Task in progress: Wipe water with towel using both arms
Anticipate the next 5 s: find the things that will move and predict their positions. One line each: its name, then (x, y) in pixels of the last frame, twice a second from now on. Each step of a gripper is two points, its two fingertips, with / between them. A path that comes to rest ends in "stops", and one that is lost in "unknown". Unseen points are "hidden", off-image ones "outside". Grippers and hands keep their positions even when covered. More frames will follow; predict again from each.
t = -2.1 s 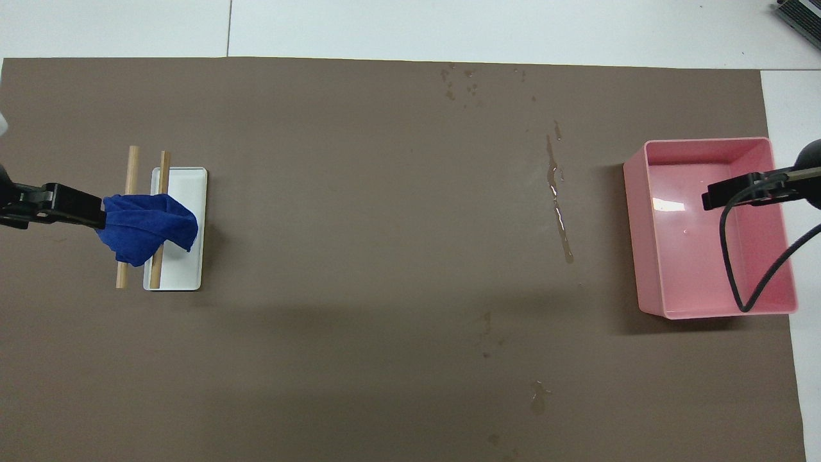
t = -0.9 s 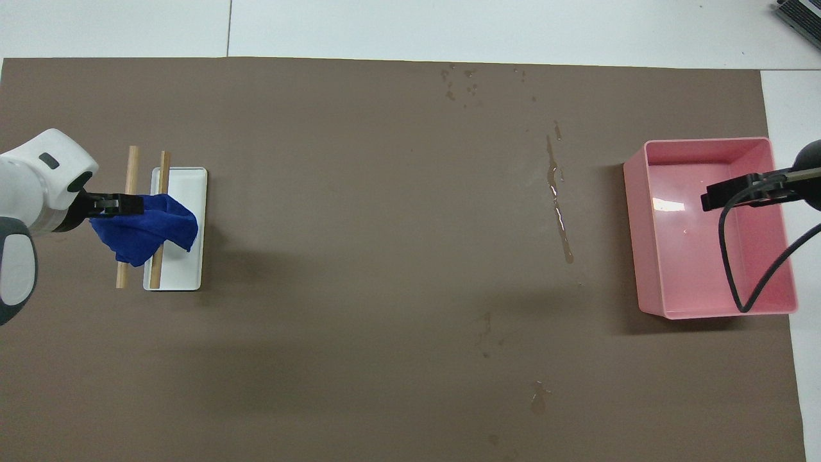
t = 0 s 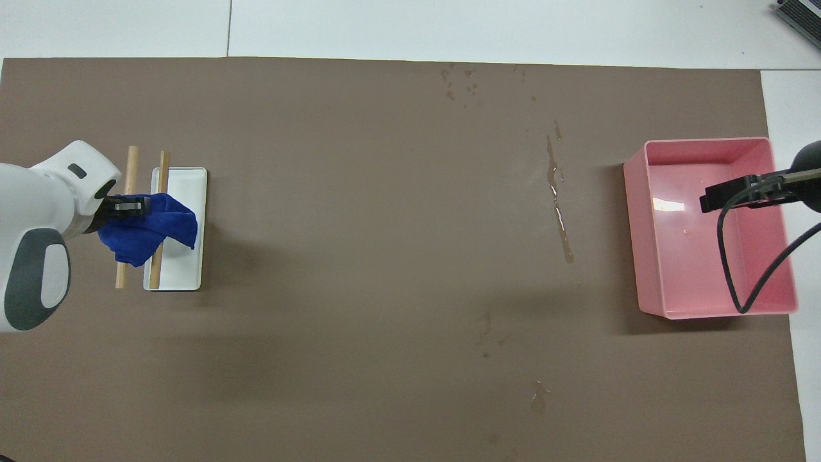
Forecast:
blue towel: (146, 226) (144, 225) (134, 225) (162, 223) (229, 206) (305, 200) (385, 223) (454, 242) (463, 239) (469, 232) (488, 223)
robot's left gripper: (142, 206)/(106, 208) (132, 204)/(113, 205) (114, 208)/(101, 210) (132, 207)/(123, 214) (204, 196)/(202, 208) (282, 191)/(283, 204) (371, 214)/(372, 227) (431, 235)/(430, 249) (436, 234)/(435, 247) (441, 228)/(441, 241) (463, 219)/(464, 232)
robot's right gripper: (774, 197)/(706, 203) (774, 198)/(706, 204) (768, 198)/(701, 206) (767, 198)/(700, 207) (758, 194)/(693, 211) (648, 199)/(590, 232) (588, 205)/(537, 244) (578, 206)/(524, 234) (611, 208)/(562, 192) (566, 200)/(542, 147) (507, 240)/(490, 181)

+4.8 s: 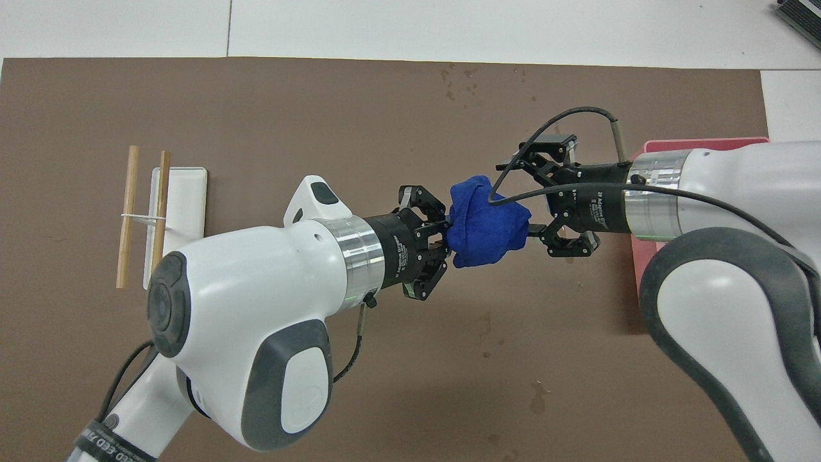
blue towel: (486, 223) (490, 222) (494, 234) (495, 242) (495, 246) (492, 248) (506, 260) (542, 276) (579, 272) (569, 258) (567, 239)
robot's left gripper: (457, 221)/(458, 235) (466, 217)/(467, 230) (475, 228)/(476, 242) (474, 231)/(475, 244) (475, 231)/(475, 244) (474, 229)/(475, 245) (437, 185)/(444, 248) (332, 153)/(327, 214) (250, 162)/(214, 205) (166, 203)/(99, 211) (123, 226)/(53, 222)
robot's right gripper: (520, 225)/(502, 167) (502, 256)/(482, 198) (515, 282)/(490, 224) (509, 265)/(495, 234) (508, 250)/(504, 243) (509, 251)/(505, 244) (516, 256)/(511, 250) (557, 272)/(549, 270) (601, 264)/(593, 266) (576, 242)/(570, 245) (573, 213)/(567, 215)

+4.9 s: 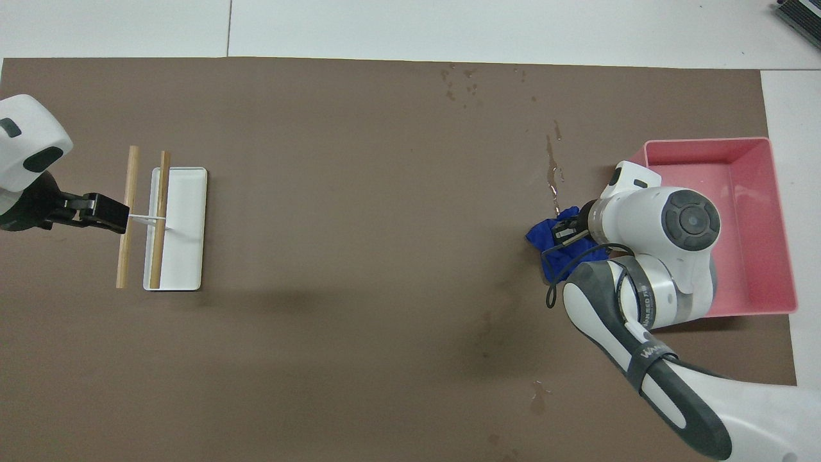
blue towel: (567, 245) (569, 207) (566, 178) (558, 164) (553, 155) (553, 156) (552, 158) (551, 161) (550, 180) (550, 223) (557, 249)
robot's left gripper: (119, 224)/(50, 221) (136, 226)/(70, 225) (112, 216)/(41, 217) (106, 220)/(34, 219) stops
robot's right gripper: (571, 218)/(565, 221) (584, 174)/(578, 177) (568, 142)/(563, 145) (556, 126)/(550, 129) (552, 127)/(546, 130) (551, 127)/(546, 129) (552, 129)/(546, 131) (551, 136)/(545, 138) (550, 144)/(544, 146) (554, 198)/(549, 200) (563, 224)/(557, 226)

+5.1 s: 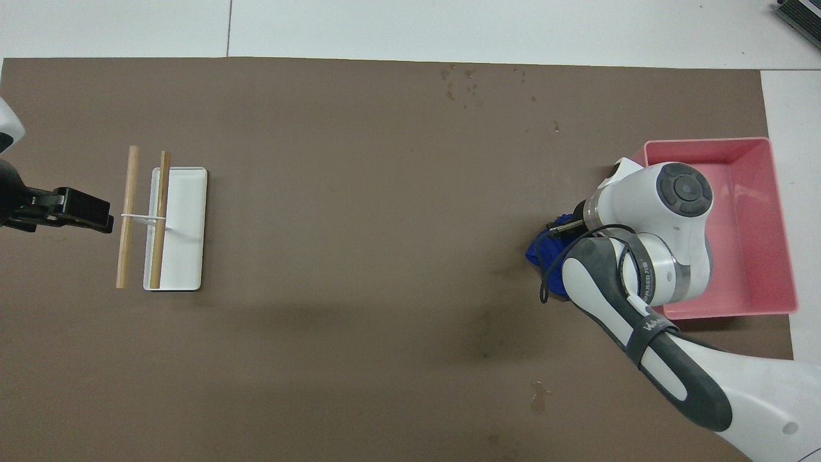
blue towel: (559, 255) (564, 275) (572, 277) (609, 271) (706, 271) (731, 244) (714, 235) (685, 244) stops
robot's right gripper: (565, 229)/(559, 230) (571, 246)/(565, 248) (585, 248)/(579, 249) (624, 251)/(616, 252) (737, 256)/(729, 258) (807, 223)/(799, 227) (750, 220)/(742, 225) (781, 204)/(733, 231) (817, 198)/(757, 228) (787, 210)/(721, 235) (794, 211)/(727, 236)

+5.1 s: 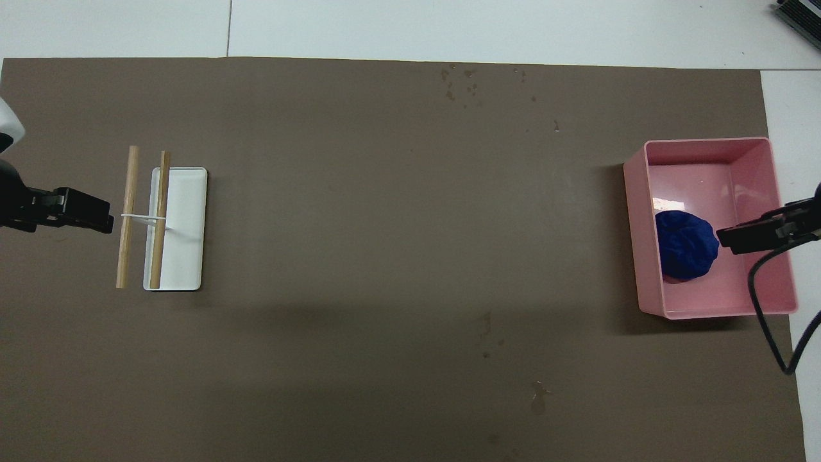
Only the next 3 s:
robot's right gripper: (791, 211)/(725, 236) (792, 215)/(727, 238) (782, 206)/(715, 223) (775, 202)/(709, 218) stops

